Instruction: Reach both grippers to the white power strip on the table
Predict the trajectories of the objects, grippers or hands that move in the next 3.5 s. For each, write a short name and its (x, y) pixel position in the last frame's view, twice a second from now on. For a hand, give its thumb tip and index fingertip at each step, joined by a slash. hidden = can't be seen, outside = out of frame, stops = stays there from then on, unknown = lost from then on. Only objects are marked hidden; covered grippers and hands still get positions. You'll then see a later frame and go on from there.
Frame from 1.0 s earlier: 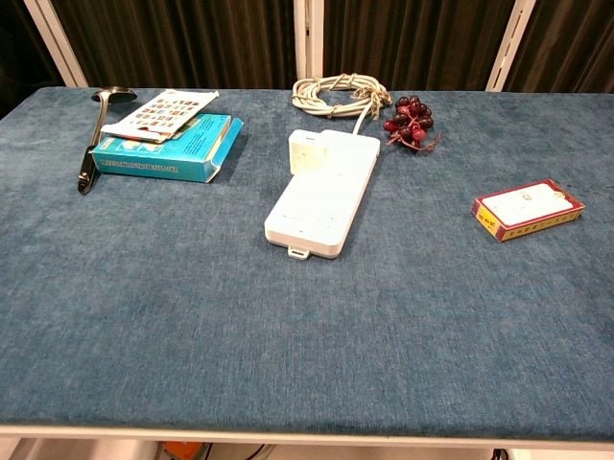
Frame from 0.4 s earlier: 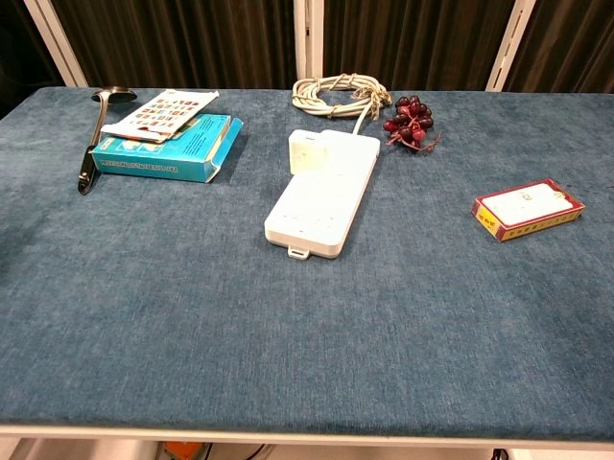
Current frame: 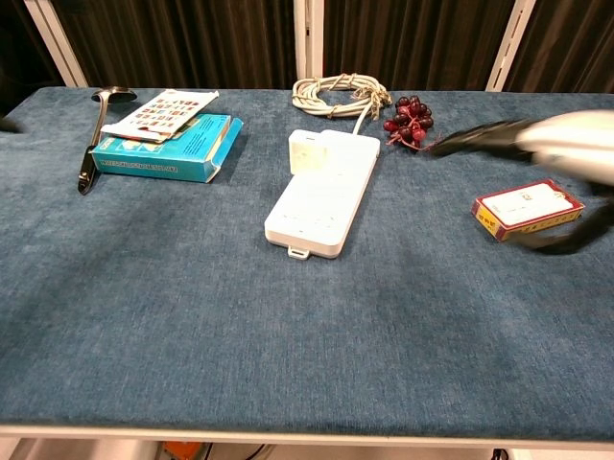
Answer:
white plug-in charger: (309, 154) (309, 154) (309, 154) (310, 154) (310, 153) (307, 151) (302, 131) (252, 121)
left robot hand: (21, 131)/(11, 81) (213, 145)/(282, 66) (281, 165)/(343, 112) (309, 172)/(351, 144) (315, 171)/(334, 160) (315, 165)/(330, 152) (311, 144)/(325, 129) (261, 135)/(276, 119)
right robot hand: (508, 239)/(428, 152) (392, 263)/(321, 197) (367, 271)/(302, 208) (364, 269)/(301, 208) (364, 268)/(302, 208) (364, 268)/(304, 209) (366, 270)/(306, 210) (393, 251)/(328, 184)

